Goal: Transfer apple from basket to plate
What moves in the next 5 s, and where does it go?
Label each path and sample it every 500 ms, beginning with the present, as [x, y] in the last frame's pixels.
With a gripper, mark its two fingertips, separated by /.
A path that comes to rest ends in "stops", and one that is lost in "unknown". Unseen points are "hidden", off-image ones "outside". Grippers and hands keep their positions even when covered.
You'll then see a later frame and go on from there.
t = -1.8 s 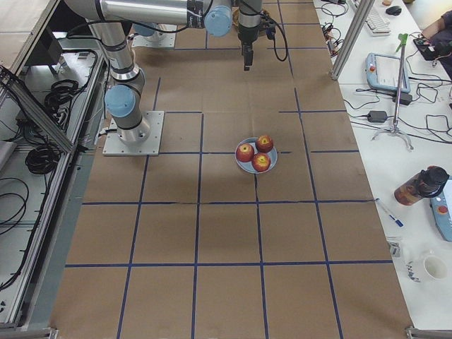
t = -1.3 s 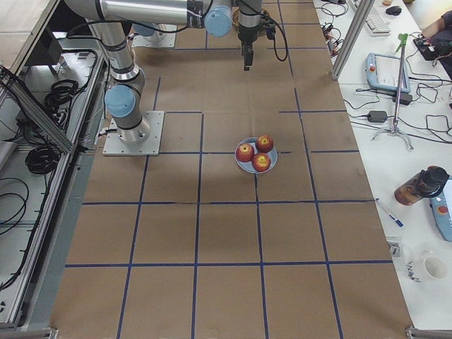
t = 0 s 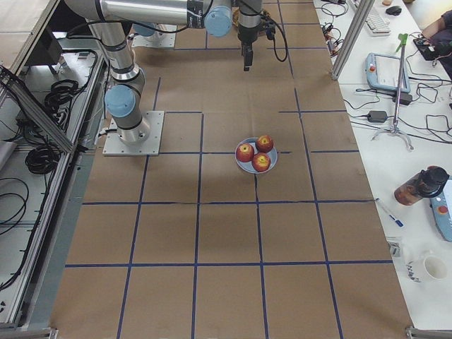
robot's left gripper: outside outside outside outside/[249, 1] [251, 3]/[251, 10] [253, 12]/[253, 19] [254, 12]/[253, 20] [253, 17]/[252, 25] [255, 16]/[254, 21] [251, 23]/[250, 29] [247, 54]/[246, 59]

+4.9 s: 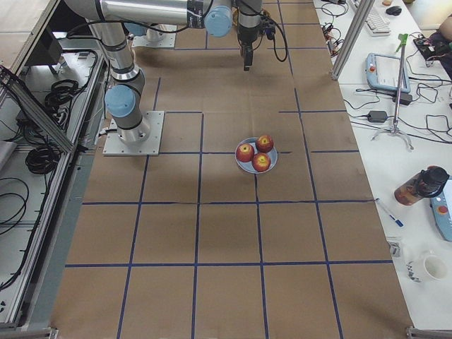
robot's left gripper: [247, 50]/[245, 55] [253, 66]/[251, 72] [253, 70]/[252, 76] [254, 67]/[252, 76] [261, 46]/[260, 55] [253, 0]/[253, 9] outside outside outside outside outside
robot's right gripper: [244, 56]/[246, 71] [244, 56]/[246, 71] [244, 56]/[246, 71] [244, 56]/[246, 71] [244, 56]/[246, 71] [245, 55]/[247, 70] [249, 47]/[251, 61] [253, 46]/[254, 58] [255, 59]/[257, 70] [254, 66]/[256, 77] [252, 70]/[254, 79]

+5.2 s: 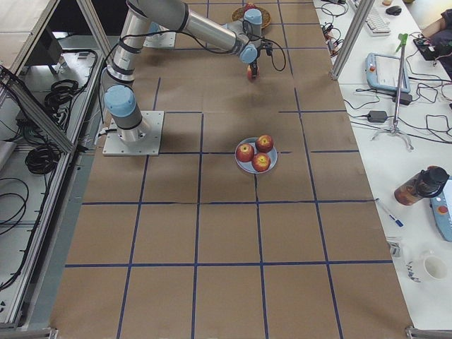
red-yellow apple: [253, 71] [258, 66] [262, 61] [262, 90] [262, 119] [263, 135] [262, 143] [259, 144] stops
robot's right gripper: [252, 71]/[254, 79] [255, 69]/[256, 76] [261, 60]/[263, 66] [266, 80]/[268, 88] [261, 117]/[265, 127] [261, 140]/[266, 150] [260, 141]/[265, 150] [256, 142]/[261, 152] [257, 137]/[264, 153] [263, 111]/[272, 128] [254, 69]/[258, 84]

